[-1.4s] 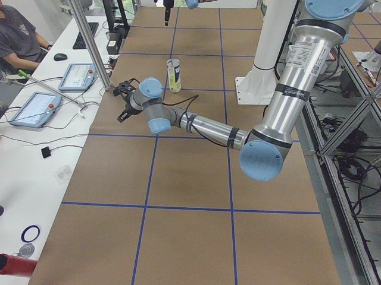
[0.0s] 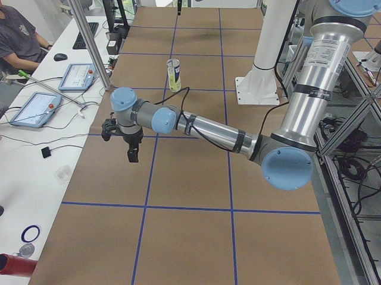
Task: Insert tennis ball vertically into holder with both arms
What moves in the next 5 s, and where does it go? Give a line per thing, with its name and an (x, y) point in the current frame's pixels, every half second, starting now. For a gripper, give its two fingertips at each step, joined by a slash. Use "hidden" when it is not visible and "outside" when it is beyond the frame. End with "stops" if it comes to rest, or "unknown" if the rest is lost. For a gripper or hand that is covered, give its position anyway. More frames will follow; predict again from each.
robot's left gripper: (147, 169)/(149, 150) (165, 183)/(163, 163) (175, 200)/(175, 179) (172, 204)/(173, 182) (168, 204)/(169, 182) (164, 206)/(166, 184) (158, 204)/(161, 182) stops
robot's right gripper: (182, 13)/(182, 7) (186, 6)/(186, 0) (190, 3)/outside (191, 2)/outside (191, 3)/outside (191, 5)/outside (188, 6)/outside (186, 8)/(187, 3) (186, 13)/(187, 8) stops

